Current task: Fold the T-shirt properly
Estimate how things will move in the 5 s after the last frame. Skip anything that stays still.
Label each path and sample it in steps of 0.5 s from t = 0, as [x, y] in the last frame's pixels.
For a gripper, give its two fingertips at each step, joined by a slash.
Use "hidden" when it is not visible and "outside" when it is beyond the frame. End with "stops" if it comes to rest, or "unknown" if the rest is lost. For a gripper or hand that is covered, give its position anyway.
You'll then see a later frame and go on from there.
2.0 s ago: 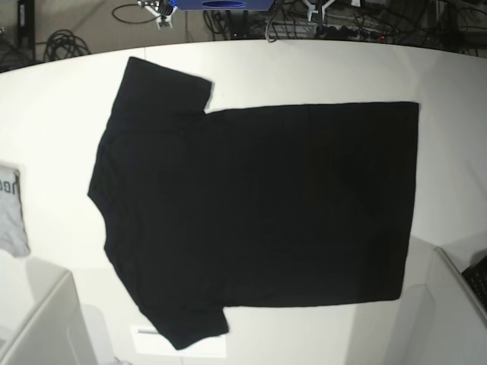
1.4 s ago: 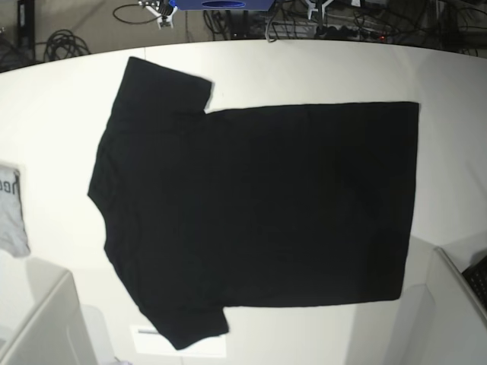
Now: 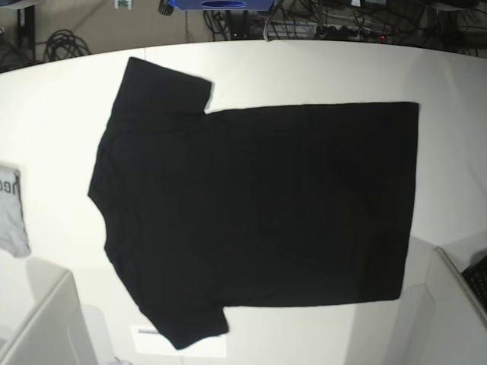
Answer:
black T-shirt: [248, 202] [248, 202] [248, 202] [248, 202] [248, 202] [248, 202] [248, 202] [248, 202] [248, 202] [248, 196] [247, 188]
robot's left gripper: outside outside [399, 24]/[399, 24] [449, 66]/[448, 66] [445, 74]/[427, 80] [481, 69]/[455, 82] [463, 77]/[437, 85] [440, 89]/[418, 100] [421, 113]/[399, 125] [403, 119]/[398, 123] [403, 95]/[402, 95]
robot's right gripper: outside [76, 17]/[76, 17] [85, 72]/[85, 72] [117, 108]/[108, 105] [116, 111]/[102, 102] [128, 108]/[114, 102] [126, 109]/[121, 106] [125, 105]/[125, 104] [125, 104]/[125, 104] [124, 103]/[123, 103] [113, 83]/[112, 83]

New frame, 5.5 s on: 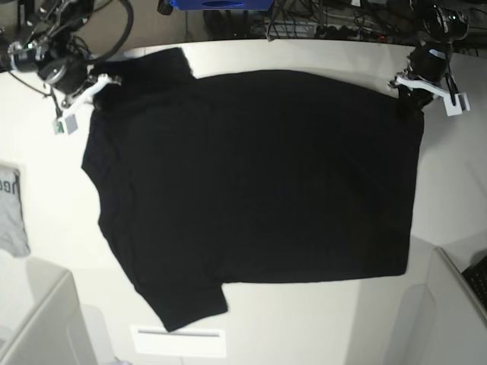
black T-shirt: [247, 181] [248, 196] [249, 211] [250, 218] [250, 218] [250, 218] [250, 218] [250, 218] [250, 218] [248, 210] [251, 178]
robot's left gripper: [406, 123]/[406, 123] [407, 157]/[407, 157] [412, 168]/[412, 169] [401, 188]/[400, 188] [405, 192]/[404, 193] [431, 171]/[404, 194] [431, 115]/[411, 140] [433, 131]/[414, 158] [423, 150]/[410, 173] [399, 161]/[398, 162] [413, 113]/[412, 114]
robot's right gripper: [106, 111]/[105, 111] [105, 164]/[105, 164] [105, 201]/[104, 201] [123, 208]/[123, 207] [118, 212]/[117, 211] [96, 198]/[87, 189] [90, 146]/[89, 131] [90, 166]/[90, 151] [91, 167]/[91, 152] [89, 159]/[89, 158] [83, 124]/[82, 122]

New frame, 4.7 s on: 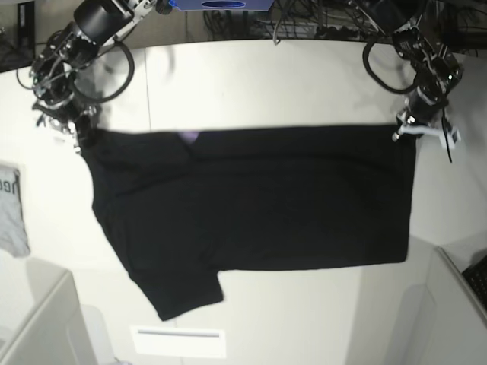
black T-shirt: [247, 205] [253, 160] [253, 147] [253, 141] stops
robot's left gripper: [405, 145]/[405, 146] [415, 96]/[414, 97] [417, 86]/[416, 86] [417, 83]/[416, 83] [469, 69]/[445, 90] [463, 123]/[432, 138] [461, 131]/[430, 146] [470, 128]/[440, 144] [469, 129]/[439, 144] [468, 143]/[435, 155] [447, 187]/[414, 199]
robot's right gripper: [83, 148]/[83, 146] [82, 106]/[82, 105] [83, 88]/[83, 87] [85, 82]/[84, 80] [60, 90]/[56, 77] [99, 206]/[92, 193] [122, 257]/[106, 244] [150, 251]/[131, 245] [153, 246]/[145, 244] [150, 246]/[149, 246] [154, 242]/[153, 242]

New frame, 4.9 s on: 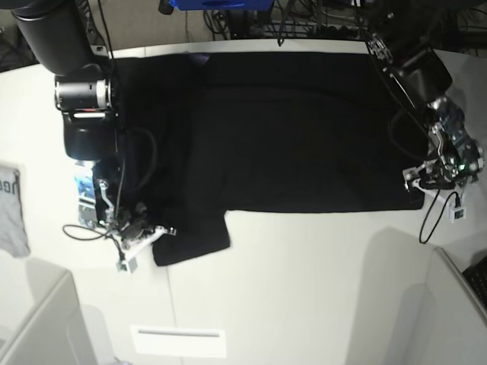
black T-shirt: [253, 141] [253, 141] [253, 141] [253, 140] [253, 137] [253, 128] [254, 115] [255, 103] stops
robot's left gripper: [448, 185]/[415, 196] [437, 196]/[406, 209] [424, 209]/[399, 216] [410, 212]/[408, 212] [418, 197]/[417, 197] [422, 178]/[421, 178] [432, 151]/[430, 151] [428, 125]/[427, 124] [422, 107]/[421, 106] [440, 106]/[418, 99] [469, 105]/[437, 108]
robot's right gripper: [155, 244]/[154, 244] [154, 242]/[153, 242] [154, 242]/[153, 242] [155, 241]/[154, 240] [142, 245]/[141, 245] [110, 217]/[109, 217] [95, 163]/[94, 163] [92, 123]/[91, 123] [100, 104]/[99, 103] [106, 98]/[93, 95] [108, 105]/[94, 101]

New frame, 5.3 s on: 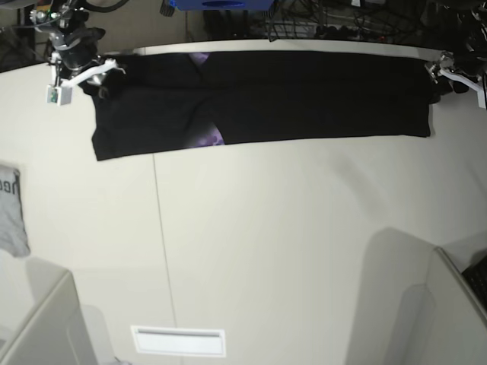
black T-shirt: [256, 100] [255, 101] [254, 102] [253, 103] [242, 103] [236, 103] stops
robot's left gripper: [457, 96]/[430, 104] [426, 110]/[406, 117] [437, 120]/[436, 120] [390, 125]/[387, 124] [323, 126]/[320, 126] [288, 126]/[286, 126] [287, 124]/[285, 124] [271, 121]/[249, 114] [330, 123]/[326, 123] [436, 97]/[436, 97] [435, 92]/[435, 92]
robot's right gripper: [107, 103]/[93, 99] [108, 103]/[94, 99] [115, 113]/[103, 109] [113, 124]/[101, 120] [113, 124]/[102, 120] [113, 123]/[102, 119] [113, 123]/[102, 119] [113, 123]/[102, 119] [77, 126]/[64, 118] [99, 123]/[80, 120] [109, 125]/[99, 122]

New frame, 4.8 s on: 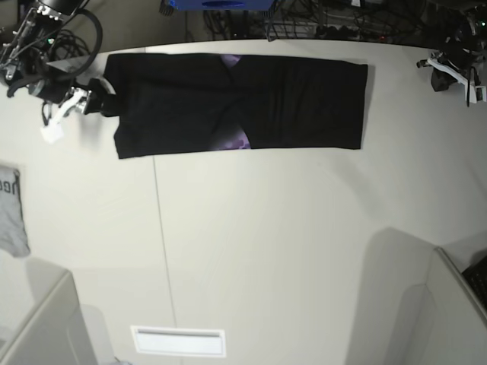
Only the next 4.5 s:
robot's left gripper: [437, 92]/[437, 92] [435, 91]/[435, 91] [434, 91]/[434, 91] [434, 91]/[434, 91] [435, 91]/[435, 91] [434, 91]/[434, 91] [432, 85]/[432, 85] [411, 89]/[411, 89] [394, 92]/[394, 92] [375, 104]/[375, 104]
robot's right gripper: [116, 119]/[103, 115] [112, 128]/[103, 123] [124, 114]/[108, 114] [123, 123]/[113, 123] [140, 116]/[139, 115] [130, 104]/[129, 104] [124, 127]/[124, 126] [116, 127]/[98, 125] [127, 109]/[110, 112] [141, 111]/[126, 112]

